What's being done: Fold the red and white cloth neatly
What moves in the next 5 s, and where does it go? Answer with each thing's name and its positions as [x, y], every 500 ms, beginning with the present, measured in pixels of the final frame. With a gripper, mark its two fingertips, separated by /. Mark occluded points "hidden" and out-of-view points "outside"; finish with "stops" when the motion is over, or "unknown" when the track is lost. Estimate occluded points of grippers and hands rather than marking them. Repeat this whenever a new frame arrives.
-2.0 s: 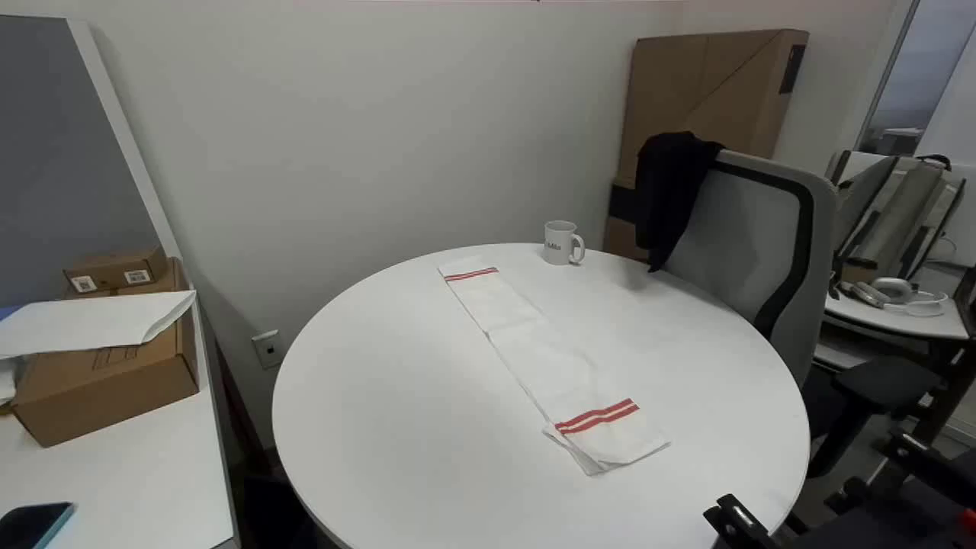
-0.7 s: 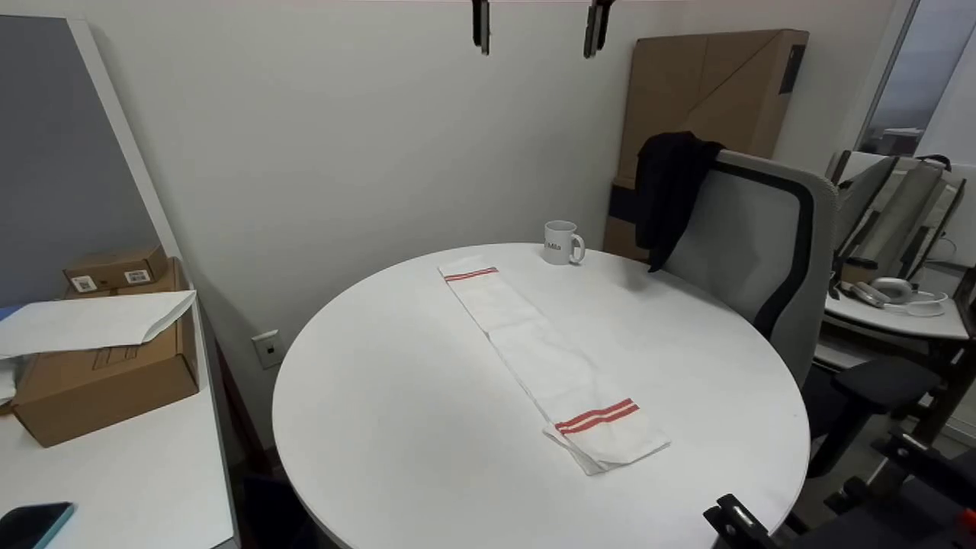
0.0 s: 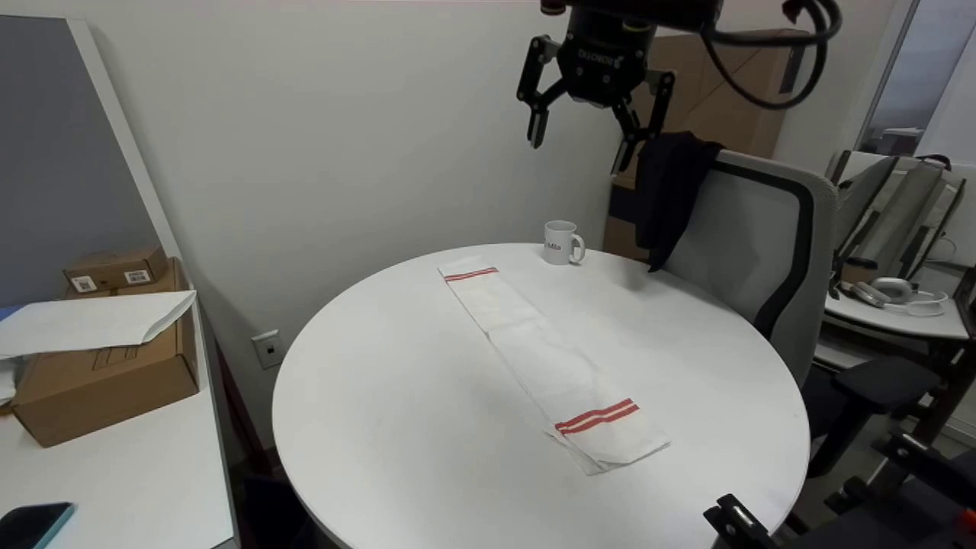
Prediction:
gripper: [611, 172]/[538, 147] [643, 225]/[589, 184] [678, 280]/[644, 233] [662, 368]/[629, 317] [649, 400]/[617, 349] [659, 440]/[624, 387] [650, 451]/[616, 399] [638, 456]/[613, 416] [621, 431]/[615, 421] [618, 420]/[616, 417] [631, 368]/[630, 365]

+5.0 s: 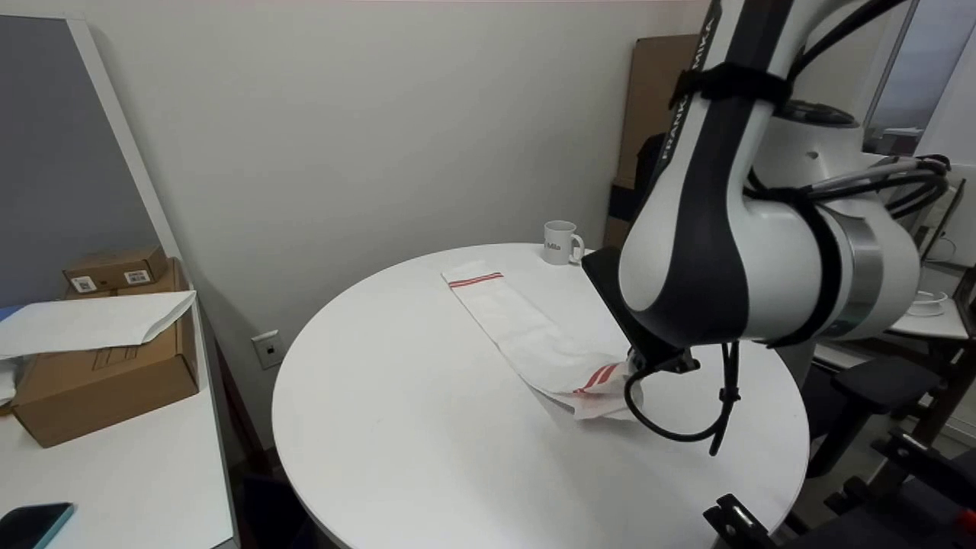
white cloth with red stripes: [543, 345] [523, 325] [503, 314] [476, 310] [443, 311] [436, 292] [450, 267] [454, 239] [466, 222] [499, 225] [533, 228]
gripper: [631, 368]/[630, 365] [585, 314]/[583, 311] [526, 284]/[524, 281] [477, 261]/[475, 258] [427, 253]/[425, 250] [415, 217]/[412, 213] [460, 177]/[459, 173] [455, 132]/[453, 128] [456, 77]/[454, 73] [525, 43]/[523, 39] [576, 51]/[574, 48]

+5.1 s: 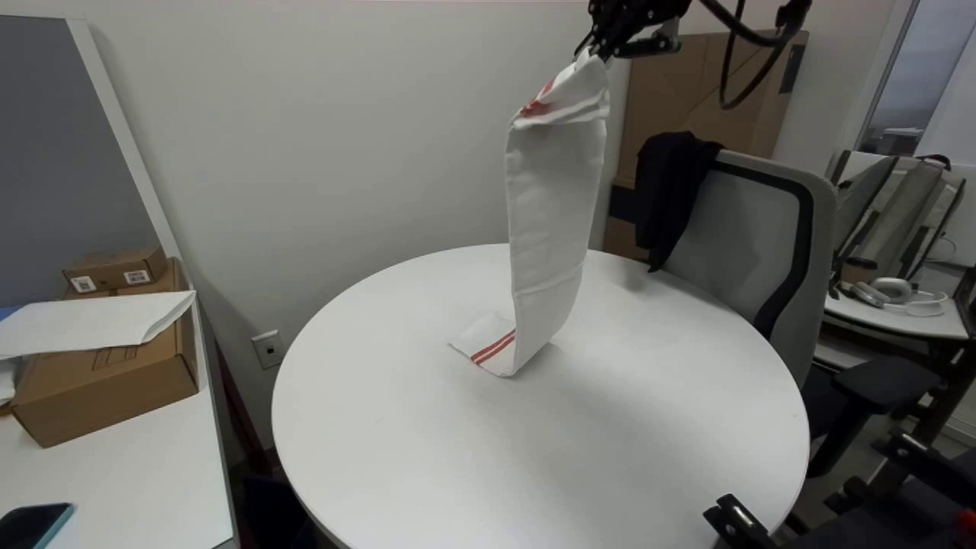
white cloth with red stripes: [541, 229] [541, 246] [506, 227] [473, 230] [468, 248] [465, 267] [474, 283] [489, 295] [505, 308] [517, 307] [529, 306]
gripper: [578, 70]/[576, 66] [570, 101]/[568, 98] [508, 79]/[506, 76] [435, 92]/[433, 90] [451, 122]/[449, 120] [444, 152]/[441, 151] [457, 185]/[454, 184] [504, 186]/[502, 185] [544, 249]/[541, 248] [561, 296]/[557, 294] [580, 258]/[577, 257]

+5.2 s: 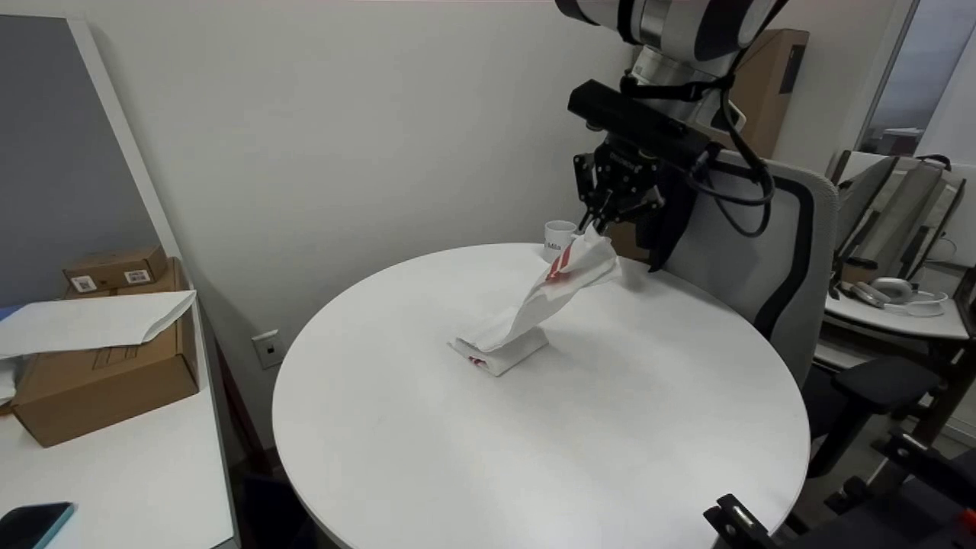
white cloth with red stripes: [534, 305] [539, 309] [541, 314] [531, 311] [519, 298] [512, 299] [503, 302] [493, 305] [489, 313] [488, 322] [491, 329]
gripper: [589, 242]/[586, 240] [602, 250]/[599, 248] [620, 265]/[617, 263] [583, 254]/[580, 253] [553, 210]/[550, 208] [536, 220]/[534, 219] [499, 223]/[498, 222] [470, 246]/[468, 245] [463, 253]/[461, 252] [472, 272]/[470, 271] [474, 288]/[472, 287]

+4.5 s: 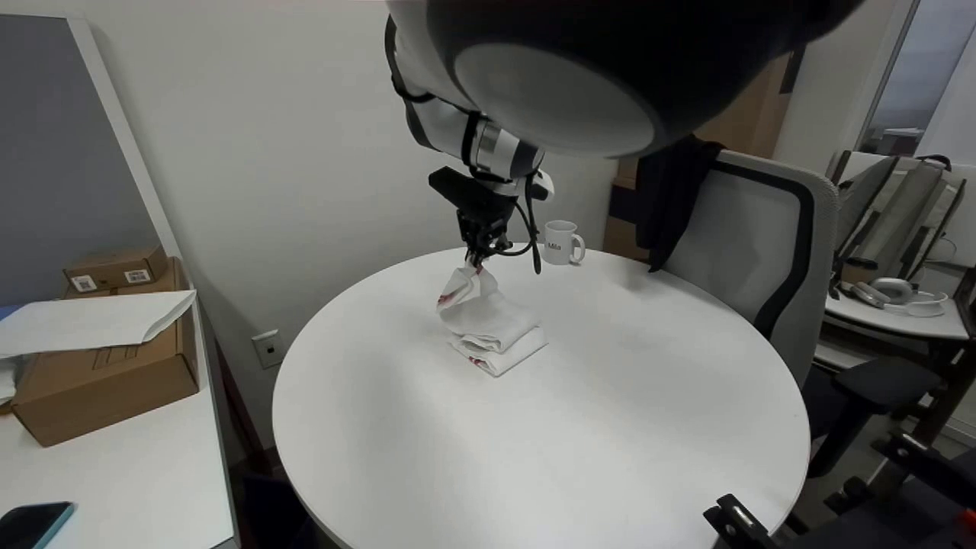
white cloth with red stripes: [488, 322] [490, 328] [498, 333] [505, 336] [507, 340] stops
gripper: [472, 271]/[470, 269] [473, 287]/[471, 286] [511, 296]/[509, 294] [547, 311]/[545, 309] [555, 321]/[538, 310] [568, 311]/[531, 286] [588, 285]/[543, 261] [689, 256]/[612, 247] [769, 240]/[675, 242] stops

